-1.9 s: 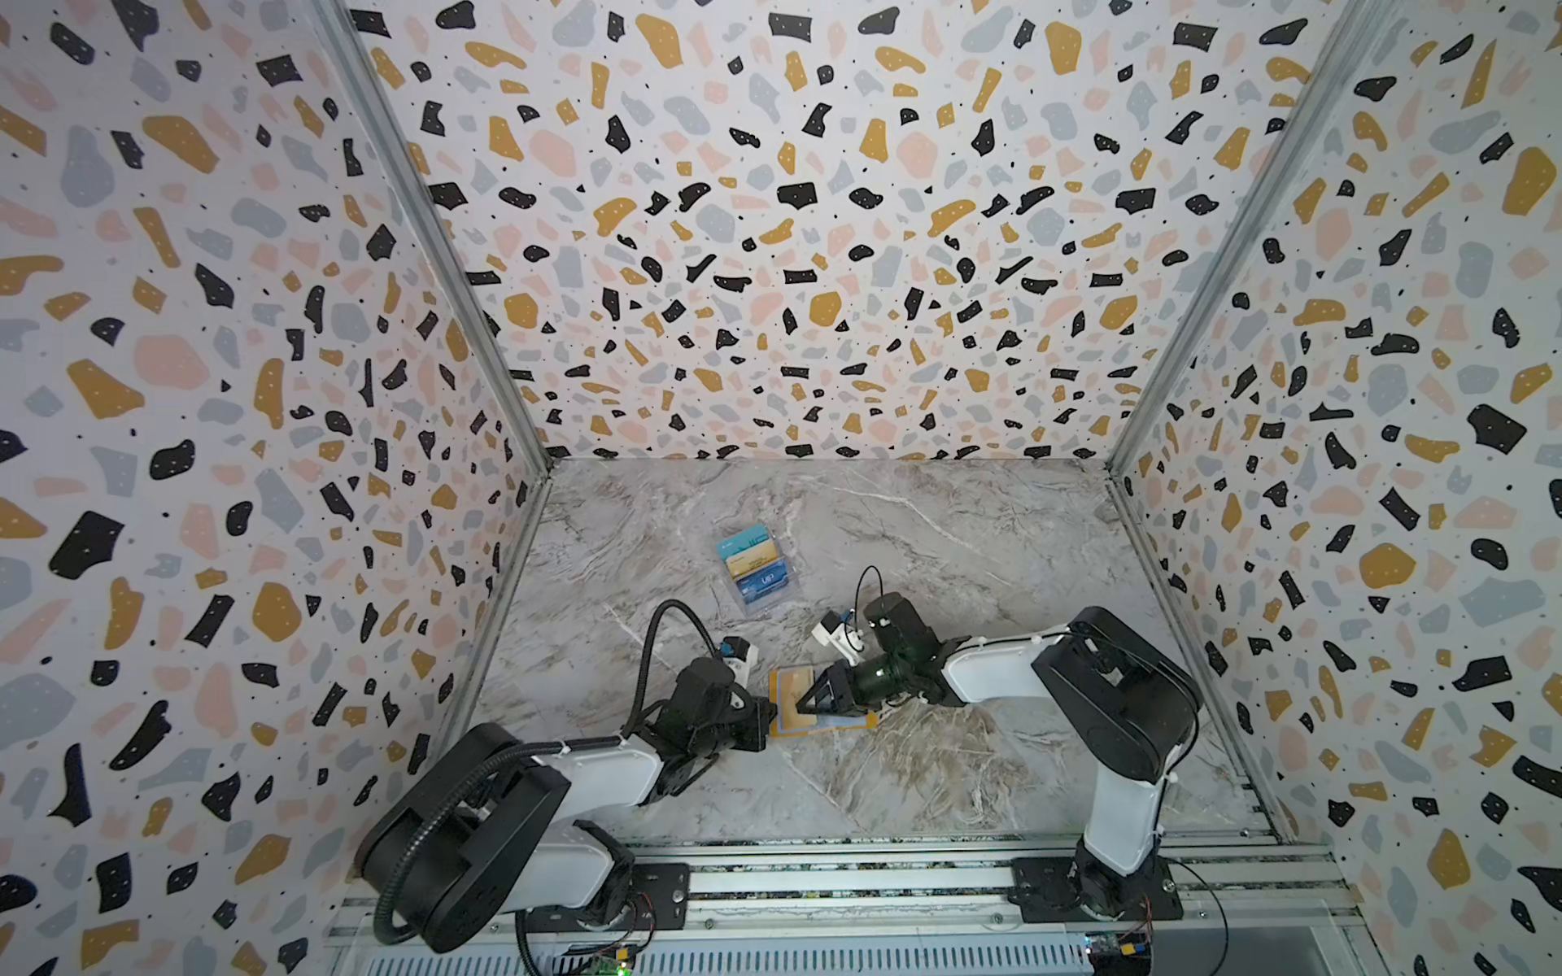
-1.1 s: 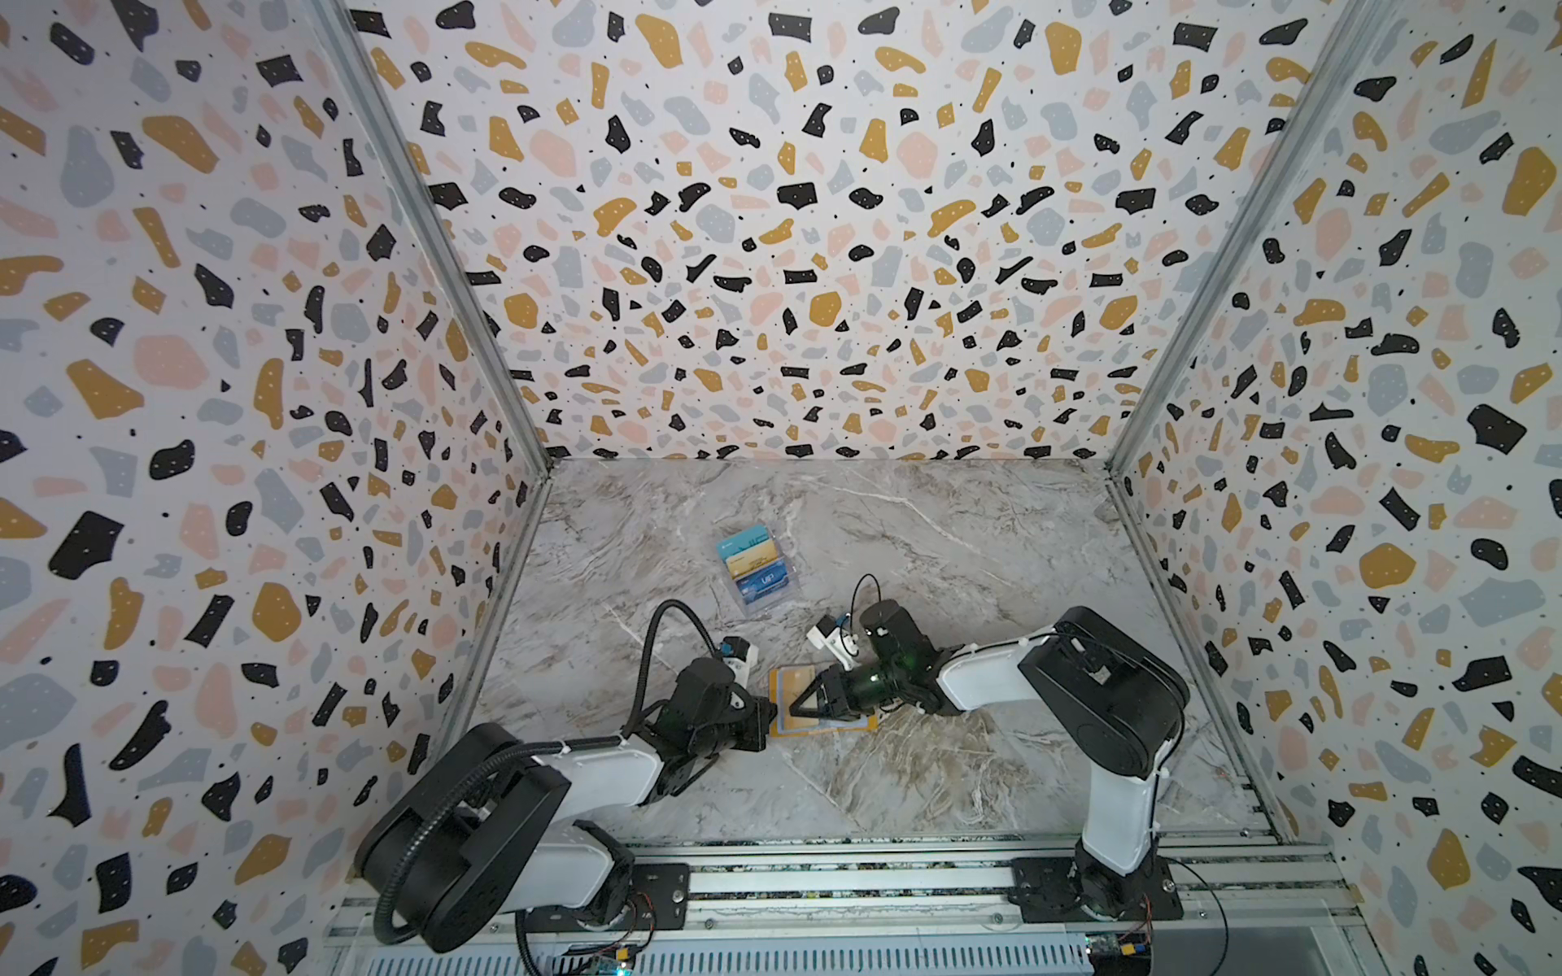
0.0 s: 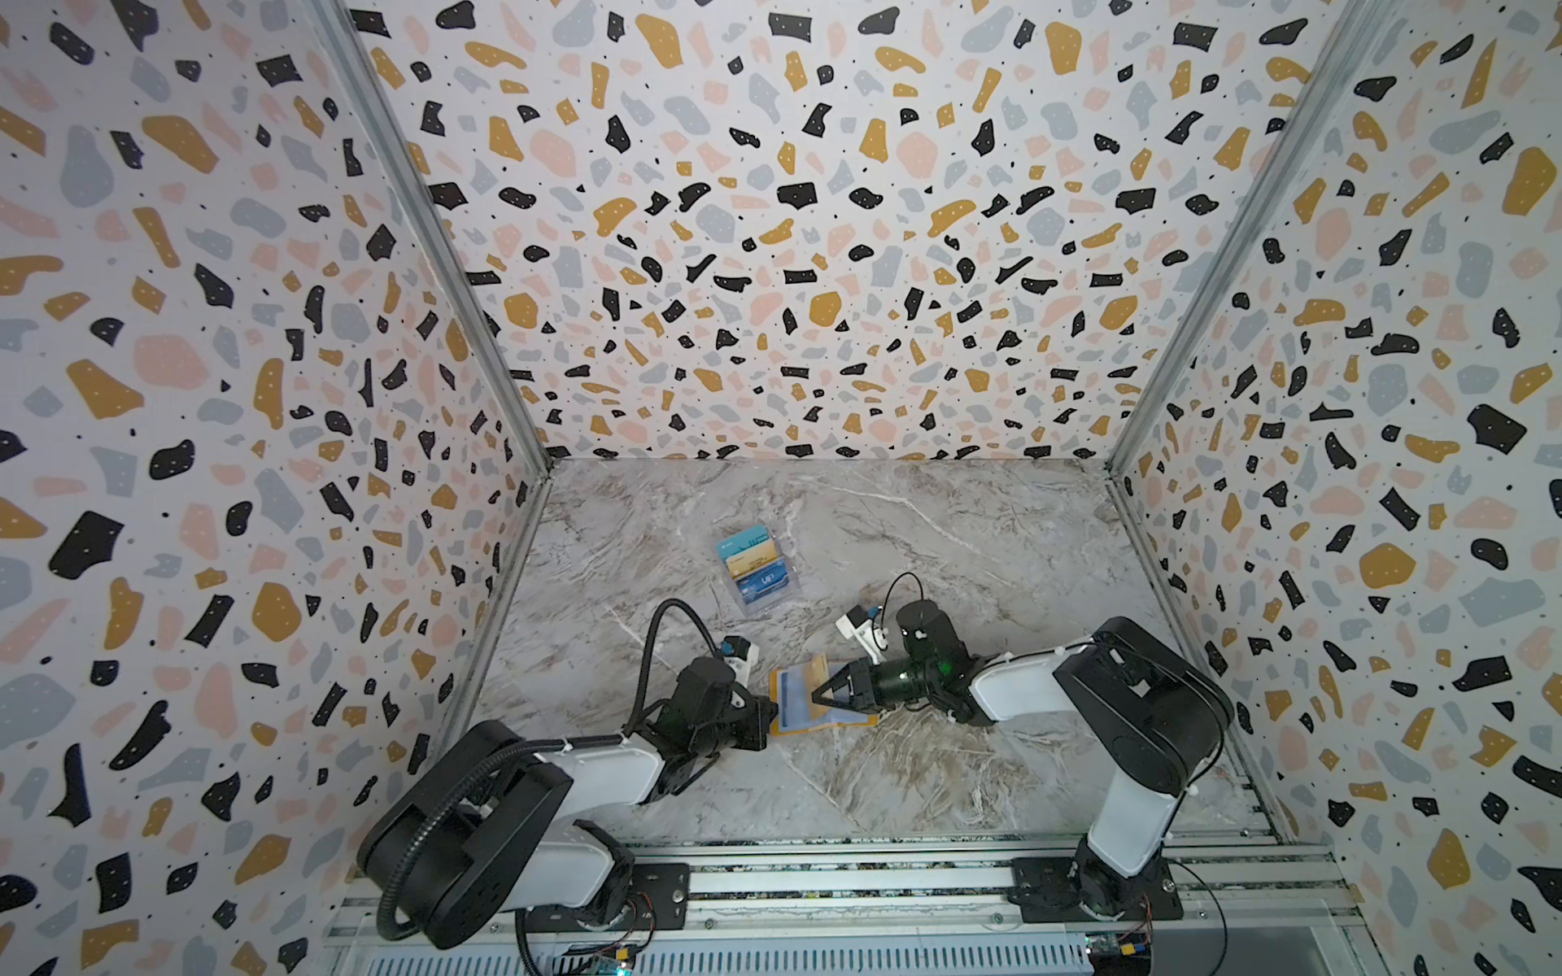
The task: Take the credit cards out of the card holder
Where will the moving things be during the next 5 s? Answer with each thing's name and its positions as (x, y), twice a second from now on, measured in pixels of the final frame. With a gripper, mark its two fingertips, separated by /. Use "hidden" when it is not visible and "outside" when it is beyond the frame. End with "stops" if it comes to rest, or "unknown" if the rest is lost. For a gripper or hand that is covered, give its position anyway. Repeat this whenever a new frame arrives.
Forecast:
gold credit card: (818, 681) (823, 681) (827, 681) (837, 673) (856, 655) (859, 651) (859, 671) (858, 682) (851, 694) stops
robot's left gripper: (774, 711)/(774, 711) (774, 711)/(774, 711) (772, 714)/(772, 714) (767, 719)/(769, 719) (762, 699)/(783, 701) (782, 665)/(806, 672) (813, 665)/(829, 677) (826, 674)/(836, 685) (830, 687)/(836, 695) stops
robot's right gripper: (814, 694)/(819, 696) (823, 693)/(826, 694) (833, 693)/(833, 693) (845, 683)/(845, 683) (863, 655)/(863, 655) (872, 663)/(872, 663) (873, 684)/(873, 684) (873, 694)/(873, 694) (863, 704)/(863, 703) stops

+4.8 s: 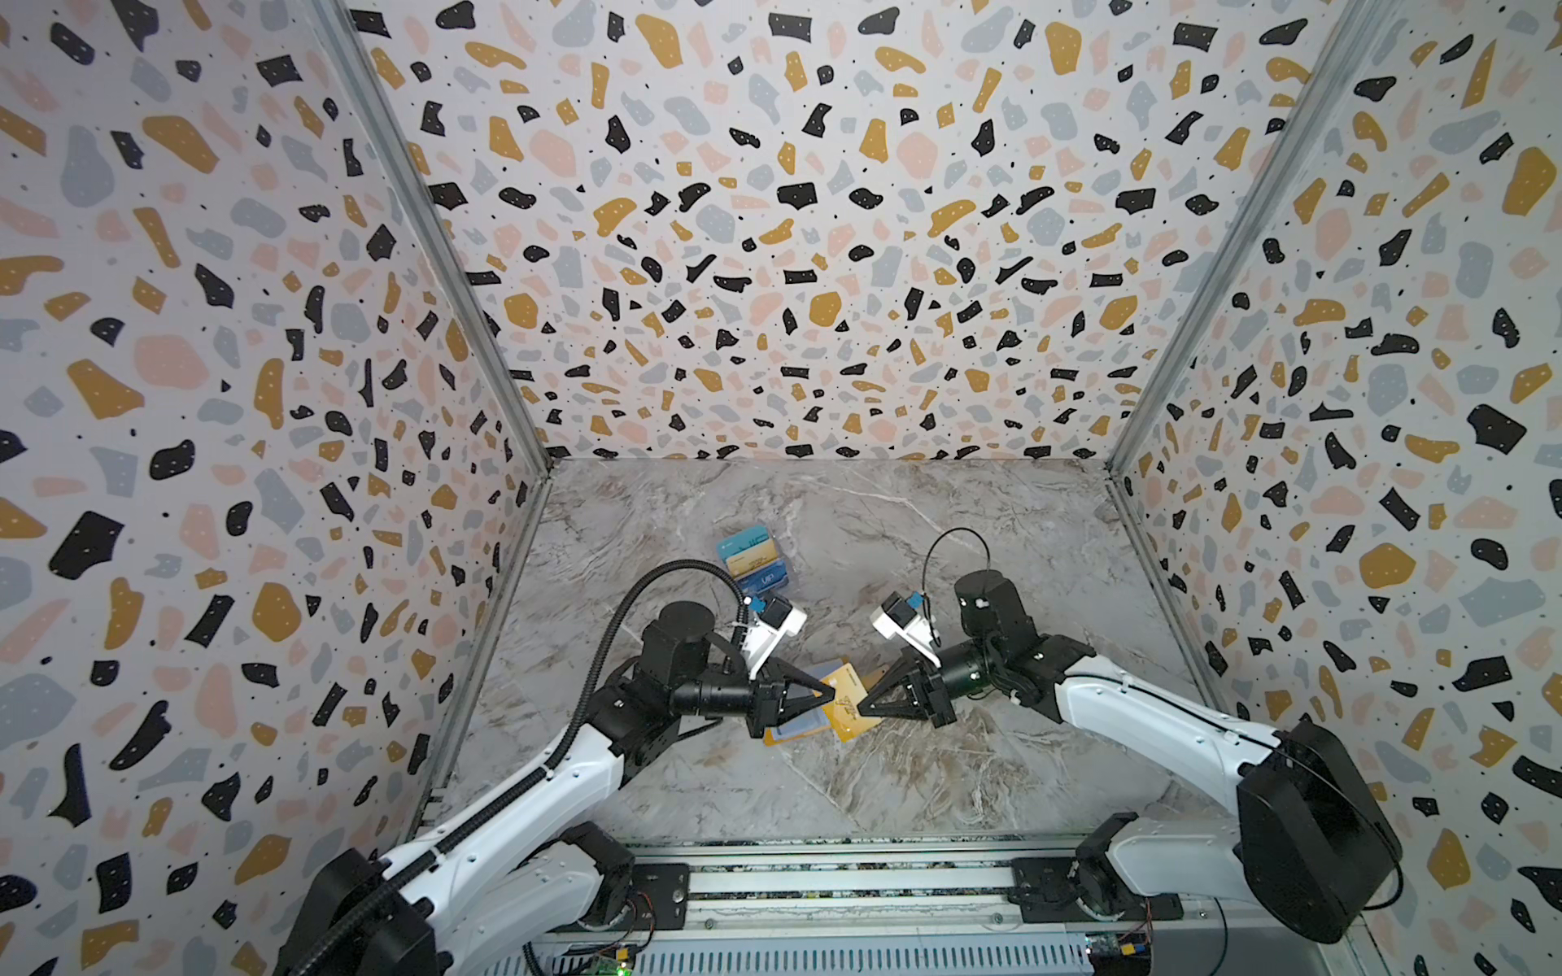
gold credit card: (849, 700) (846, 677) (837, 646) (820, 617) (811, 612) (808, 612) (808, 612) (805, 615) (815, 625) (821, 660) (822, 691)
robot's left gripper: (833, 694)/(833, 694) (832, 682)/(832, 682) (820, 637)/(820, 637) (797, 620)/(797, 620) (790, 615)/(790, 615) (786, 615)/(786, 615) (785, 616)/(785, 616) (784, 616)/(785, 618) (778, 610)/(793, 617) (792, 614)/(813, 629) (809, 658)/(819, 673)
robot's right gripper: (859, 709)/(859, 708) (865, 704)/(864, 688) (870, 684)/(873, 661) (874, 651)/(874, 633) (851, 638)/(850, 627) (836, 632)/(835, 624) (827, 629)/(826, 625) (826, 626)/(826, 626) (836, 634)/(836, 634) (845, 659)/(845, 659) (847, 693)/(847, 693)

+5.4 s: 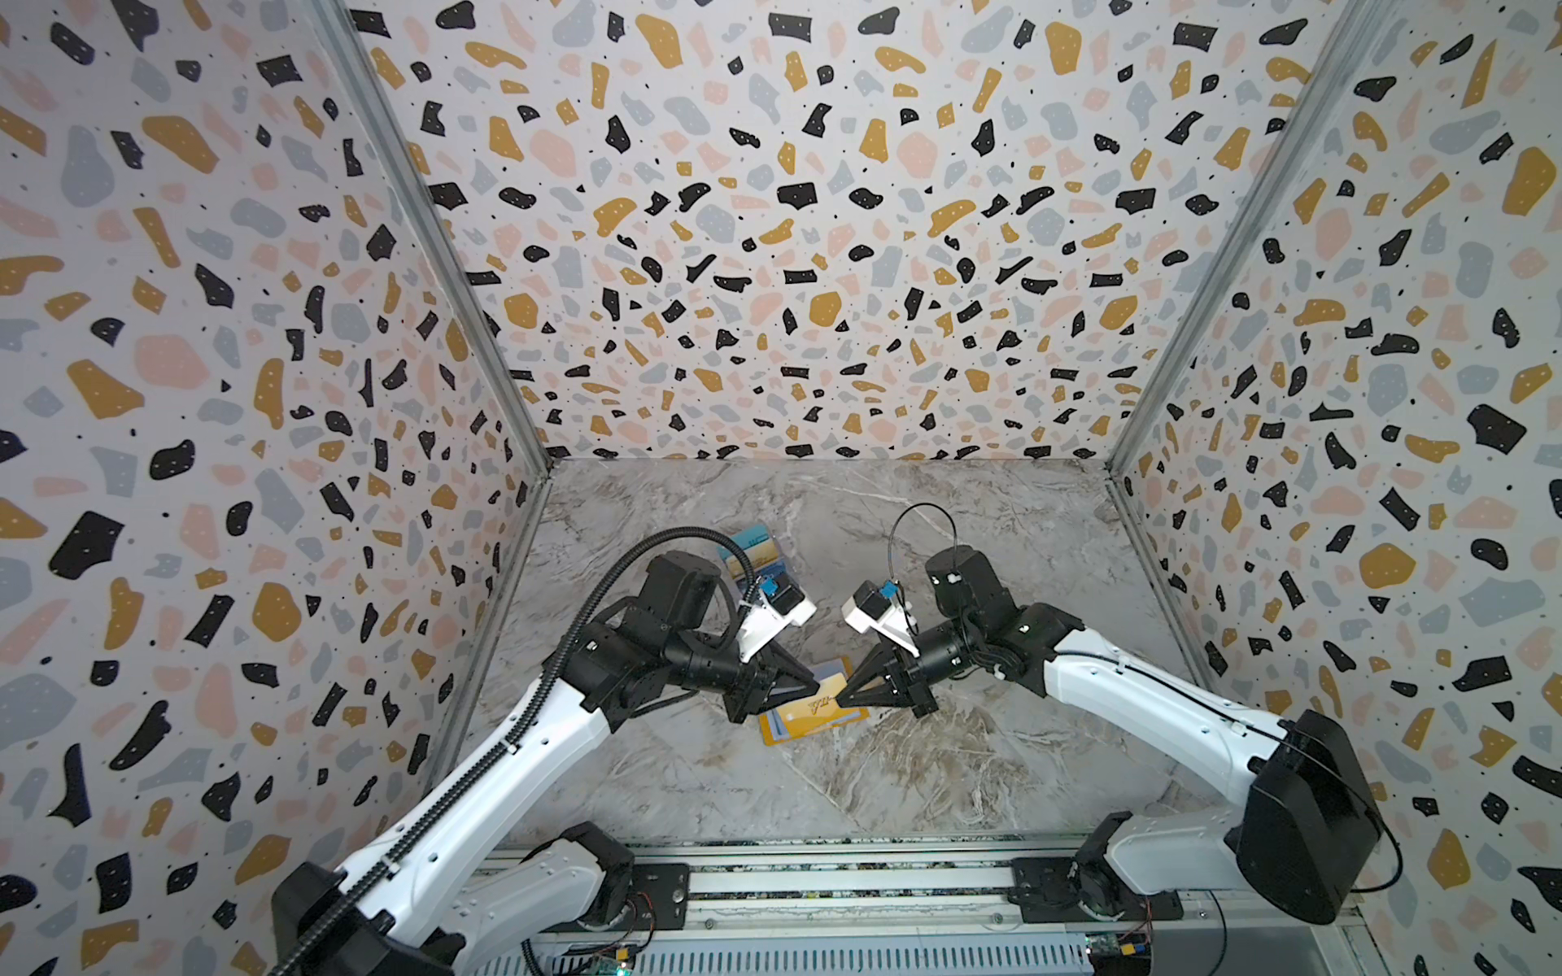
gold credit card: (813, 703) (813, 707) (813, 708) (813, 697) (796, 650) (764, 578) (755, 552) stops
robot's left gripper: (811, 678)/(816, 687) (807, 694)/(810, 703) (809, 697)/(810, 700) (808, 698)/(808, 699) (790, 638)/(790, 638) (737, 568)/(737, 568) (743, 544)/(743, 544) (751, 558)/(751, 558) stops
robot's right gripper: (837, 701)/(837, 701) (836, 701)/(836, 701) (836, 703)/(836, 703) (835, 701)/(833, 681) (867, 688)/(877, 653) (881, 673)/(905, 637) stops

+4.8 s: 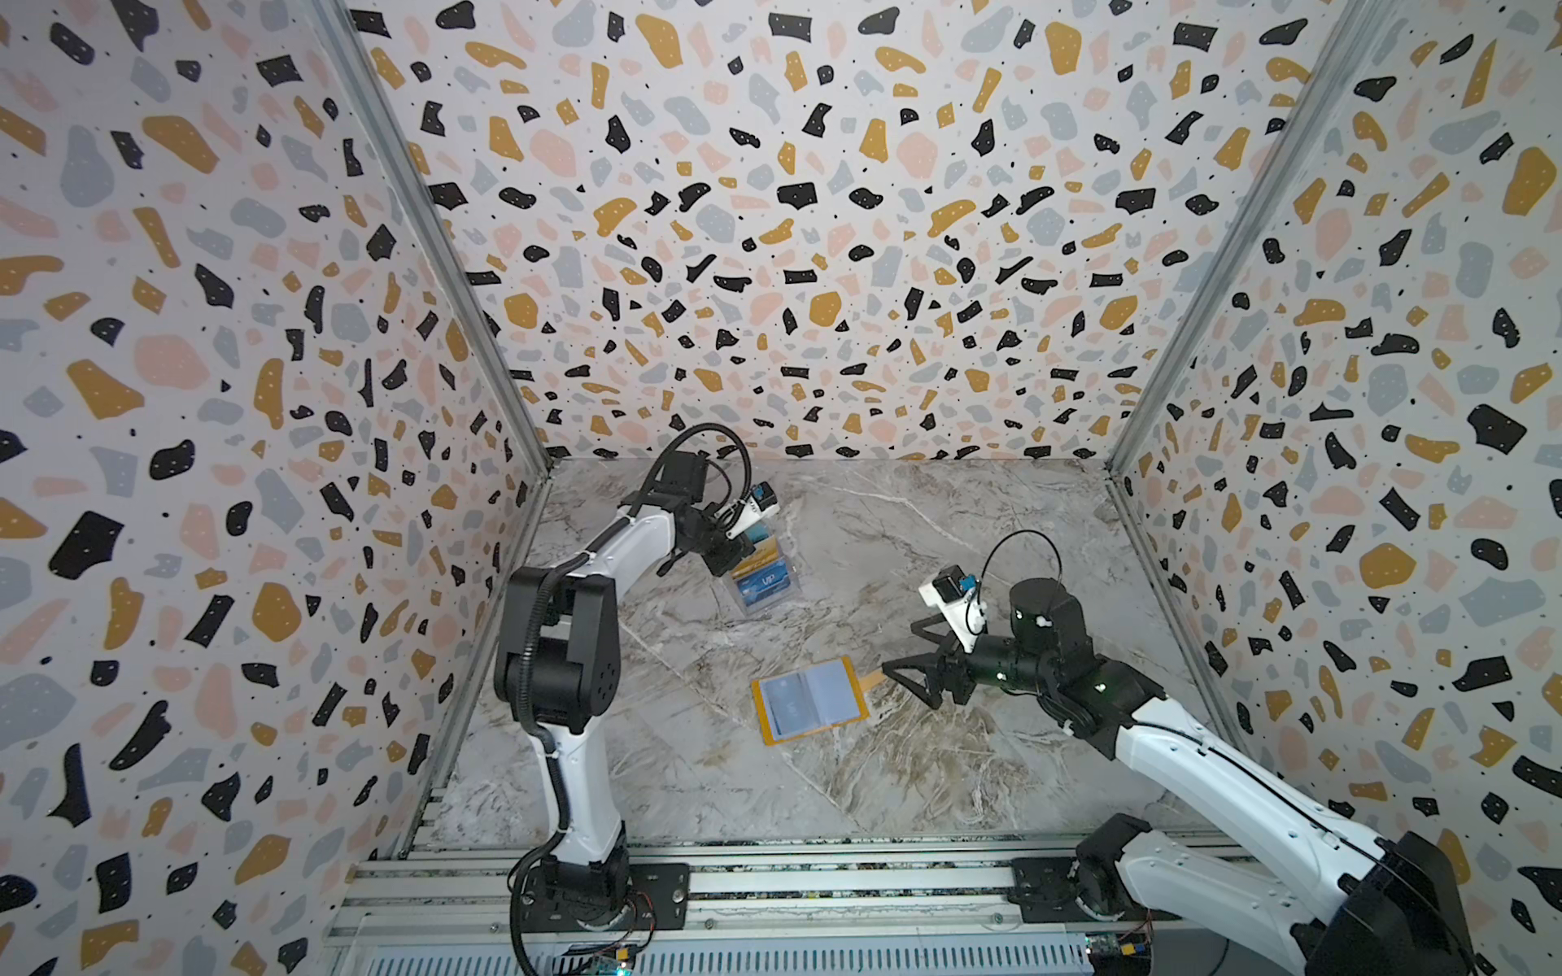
robot's left gripper: (753, 550)/(753, 550) (753, 555)/(753, 555) (755, 561)/(755, 561) (756, 562)/(757, 564) (755, 555)/(759, 560) (750, 542)/(756, 549) (733, 534)/(744, 545) (722, 573)/(737, 580) (743, 643)/(756, 646) (757, 702)/(766, 703) (769, 716)/(769, 716)
robot's right gripper: (884, 667)/(911, 631) (884, 667)/(910, 631) (884, 666)/(911, 631) (884, 666)/(911, 631) (884, 666)/(911, 630) (884, 665)/(912, 630) (884, 664)/(914, 630) (880, 667)/(910, 637) (850, 673)/(884, 643) (823, 695)/(858, 664) (792, 707)/(828, 674)

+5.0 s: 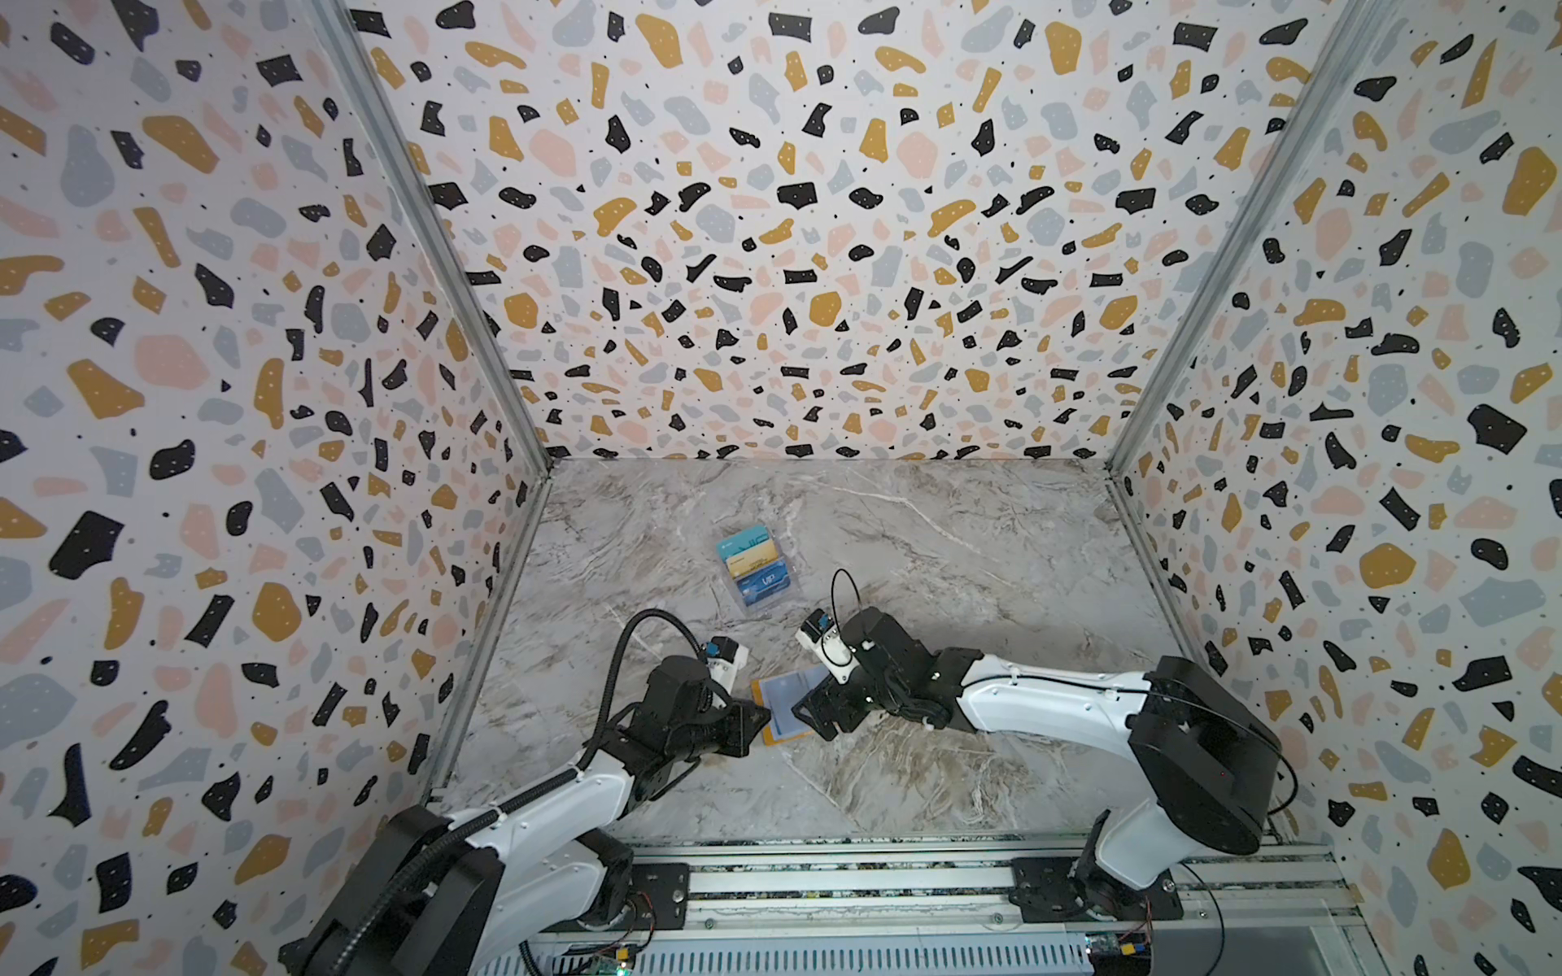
robot's right gripper: (793, 706)/(830, 674) (781, 701)/(820, 671) (770, 714)/(809, 683) (775, 708)/(808, 683) (781, 702)/(809, 682) (792, 693)/(820, 675) (819, 684)/(847, 667) (845, 671)/(874, 656) (857, 664)/(888, 650) (846, 655)/(877, 640) (812, 673)/(833, 665)

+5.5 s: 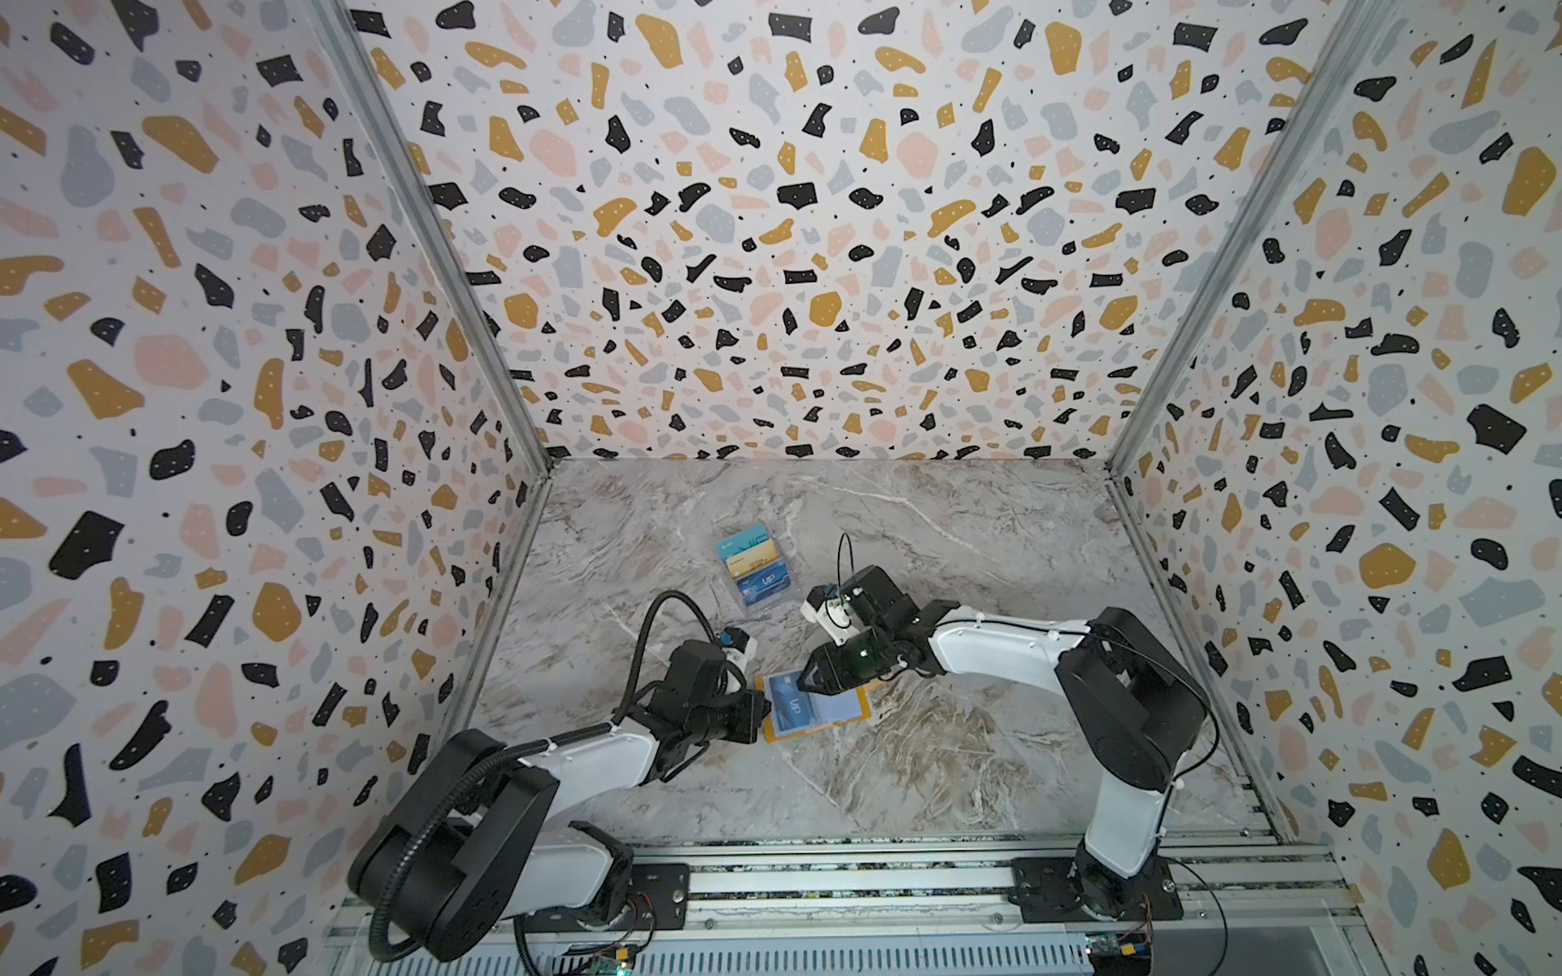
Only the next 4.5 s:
robot's right gripper: (798, 682)/(813, 678) (798, 695)/(811, 693) (796, 699)/(808, 698) (799, 704)/(807, 705) (795, 698)/(802, 700) (788, 701)/(796, 702) (784, 699)/(794, 702) (784, 700)/(792, 703) (793, 688)/(800, 690) (806, 684)/(811, 686)

